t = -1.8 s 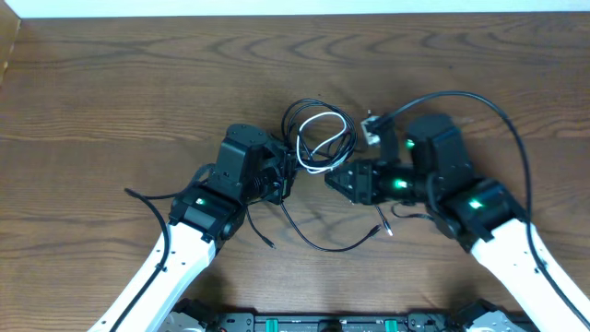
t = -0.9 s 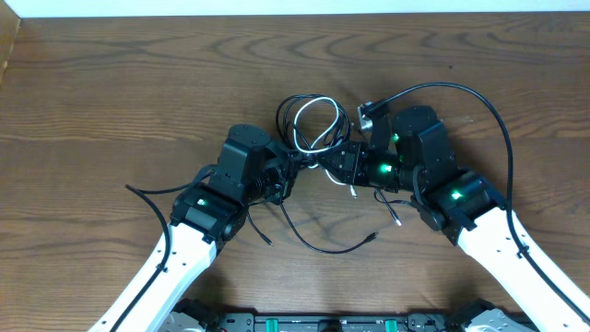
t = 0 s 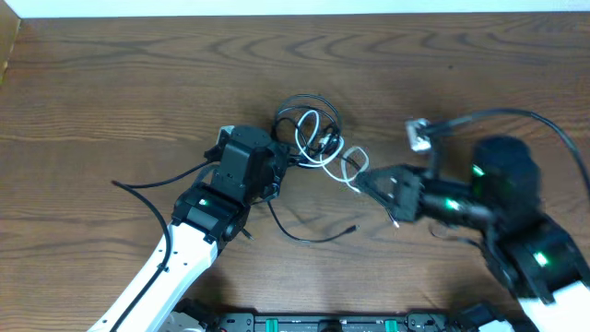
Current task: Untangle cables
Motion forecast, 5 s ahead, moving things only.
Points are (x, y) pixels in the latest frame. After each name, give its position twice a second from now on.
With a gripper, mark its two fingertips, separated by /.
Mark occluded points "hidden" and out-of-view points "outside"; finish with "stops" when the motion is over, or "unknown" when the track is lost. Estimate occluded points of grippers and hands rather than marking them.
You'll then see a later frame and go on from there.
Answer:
white cable: (325, 152) (323, 151) (321, 149) (319, 148) (319, 149) (316, 149) (305, 147) (309, 151) stops
black cable: (315, 141) (314, 140) (313, 140) (313, 139) (313, 140) (309, 139) (293, 133) (304, 139) stops
black cable: (303, 164) (302, 164) (301, 164) (301, 163) (301, 164) (296, 162) (282, 155) (290, 161) stops
robot's left gripper: (285, 149)/(286, 146) (281, 147)/(282, 145) (282, 148)/(283, 146) (283, 148)/(284, 146) (284, 148)/(285, 147) (272, 143)/(273, 141) (263, 140)/(264, 138) (271, 142)/(272, 141) stops
robot's right gripper: (357, 180)/(357, 180) (348, 192)/(353, 191) (300, 176)/(306, 177) (307, 160)/(313, 163) (311, 161)/(313, 163) (322, 195)/(322, 195) (332, 178)/(337, 179) (297, 179)/(300, 181) (293, 167)/(296, 170) (300, 163)/(302, 166) (305, 160)/(305, 160)

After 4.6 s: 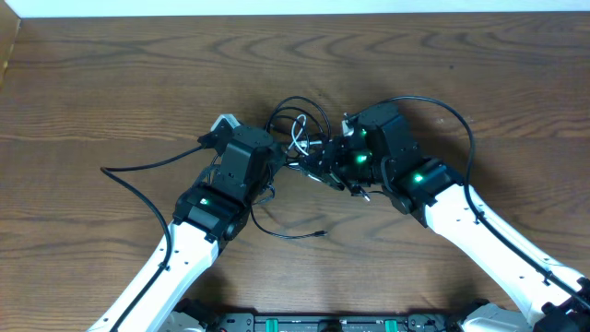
white cable: (309, 152) (309, 152) (313, 152) (313, 154) (312, 154) (306, 152) (308, 159) (310, 166) (316, 170) (336, 162) (413, 142)
black cable: (304, 138) (304, 138) (305, 139) (306, 139) (306, 139) (306, 137) (308, 140) (309, 143) (311, 146) (315, 153) (315, 151)
black cable: (290, 161) (290, 161) (290, 161) (290, 161) (290, 161) (290, 161) (292, 163) (294, 165) (295, 168) stops
robot's left gripper: (273, 143)/(274, 142) (273, 143)/(274, 142) (272, 143)/(274, 142) (273, 144)/(274, 142) (273, 144)/(274, 142) (273, 143)/(274, 142) (273, 143)/(274, 142) (273, 144)/(274, 142) (281, 146)/(282, 144) (283, 151)/(285, 150) (282, 153)/(284, 152)
robot's right gripper: (302, 162)/(305, 165) (305, 160)/(305, 160) (321, 172)/(321, 172) (339, 164)/(353, 168) (317, 149)/(326, 159) (306, 148)/(306, 148) (310, 150)/(310, 149) (340, 167)/(356, 164) (320, 167)/(335, 155) (375, 124)/(375, 124) (522, 114)/(522, 114)

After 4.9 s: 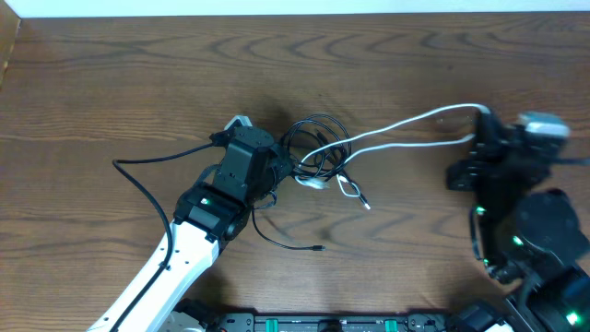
white cable: (396, 144) (479, 134) hidden hidden hidden hidden hidden hidden hidden hidden hidden
black cable: (318, 150) (304, 154) (296, 160) (295, 160) (294, 161) (294, 161) (294, 161) (294, 161) (307, 156) (344, 162) (364, 164)
black cable: (299, 172) (281, 172) (275, 178) (274, 179) (273, 179) (273, 180) (273, 180) (273, 180) (287, 173) (324, 172) (346, 173)
robot's left gripper: (284, 151)/(285, 150) (262, 152)/(264, 151) (256, 160)/(257, 159) (255, 162)/(257, 160) (254, 164)/(256, 163) (254, 164)/(256, 163) (254, 164)/(256, 163) (254, 164)/(256, 163) (260, 161)/(261, 160) (334, 139)/(335, 138) (337, 133)/(338, 133)
robot's right gripper: (491, 113)/(491, 113) outside outside outside outside outside outside outside outside outside (452, 130)/(473, 153)

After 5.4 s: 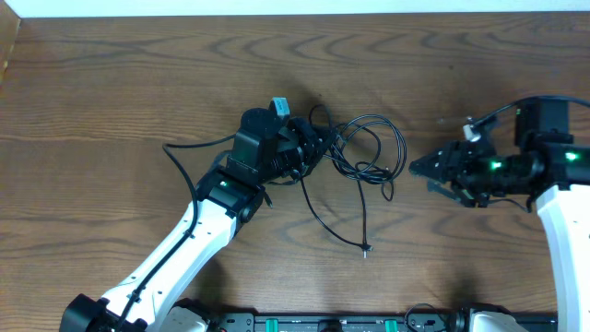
black cable: (365, 159) (366, 165) (374, 166) (376, 167) (377, 168) (379, 170) (380, 172) (382, 175) (381, 175) (379, 173) (374, 163)
black cable: (350, 171) (351, 177) (353, 178) (358, 176) (357, 172) (359, 171) (361, 171) (364, 171) (362, 172) (361, 170) (359, 162)
robot's left gripper: (336, 133)/(337, 131) (342, 139)/(343, 137) (322, 175)/(348, 153) (323, 190)/(354, 175) (333, 187)/(354, 165) (350, 176)/(364, 153) (351, 187)/(364, 168) (345, 178)/(364, 155) (254, 137)/(276, 113) (292, 163)/(312, 138) (320, 176)/(333, 157)
robot's right gripper: (411, 166)/(426, 182) (395, 161)/(400, 165) (406, 163)/(406, 163) (407, 169)/(407, 169) (407, 170)/(407, 170) (406, 171)/(406, 171) (406, 172)/(406, 172) (405, 172)/(405, 172) (405, 173)/(405, 173) (403, 167)/(403, 167) (388, 154)/(388, 154)

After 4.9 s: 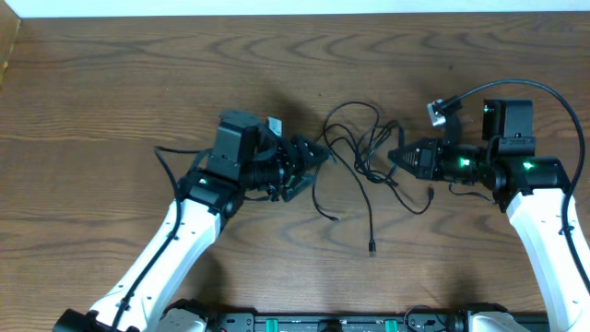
black cable: (374, 163) (373, 160) (376, 162) (377, 163) (358, 168) (385, 176) (383, 168) (371, 162) (371, 163) (373, 165) (367, 162)
black cable: (360, 162) (357, 160) (358, 162) (360, 162) (343, 169) (369, 179) (365, 175) (351, 172) (350, 172) (350, 172) (342, 169)
robot's left gripper: (316, 175)/(331, 154) (318, 171)/(343, 165) (333, 165)/(364, 168) (351, 162)/(370, 165) (294, 147)/(296, 146) (243, 128)/(244, 127) (275, 148)/(298, 142) (314, 188)/(346, 171) (338, 178)/(355, 156) (363, 171)/(364, 169) (333, 151)/(333, 150)
robot's right gripper: (390, 155)/(390, 155) (385, 155)/(385, 155) (385, 156)/(385, 156) (385, 156)/(385, 156) (391, 169)/(391, 169) (455, 194)/(455, 194) (413, 159)/(413, 159) (397, 157)/(397, 157) (395, 158)/(395, 158) (391, 161)/(391, 161) (419, 185)/(422, 186)

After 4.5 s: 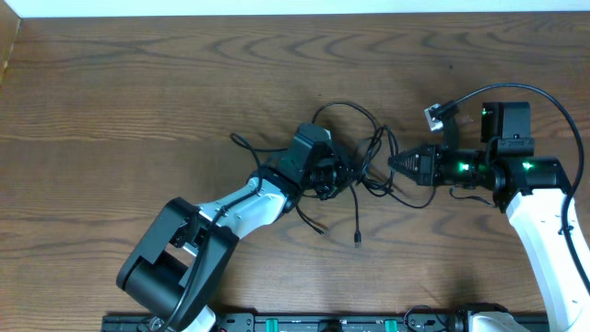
black cable: (373, 165) (367, 162) (361, 158) (366, 159) (373, 161) (407, 151) (395, 152) (392, 150) (395, 147) (400, 139) (406, 128)
black cable: (350, 172) (342, 169) (333, 166) (334, 166) (338, 168) (347, 153) (345, 147) (340, 157) (335, 171) (332, 176) (331, 176)
robot's left gripper: (363, 171)/(364, 169) (333, 151)/(333, 150) (337, 151)/(338, 150) (344, 156)/(345, 155) (339, 138)/(340, 136) (291, 91)/(291, 89) (289, 102)/(289, 99) (299, 116)/(299, 106) (322, 124)/(329, 105) (290, 183)/(318, 158) (266, 173)/(300, 150)
robot's right gripper: (391, 161)/(391, 161) (419, 185)/(422, 186) (366, 173)/(379, 169) (348, 184)/(359, 181) (373, 191)/(373, 191) (416, 202)/(416, 202) (374, 203)/(374, 203) (347, 142)/(347, 142) (374, 123)/(374, 123) (397, 113)/(397, 113) (398, 90)/(398, 90)

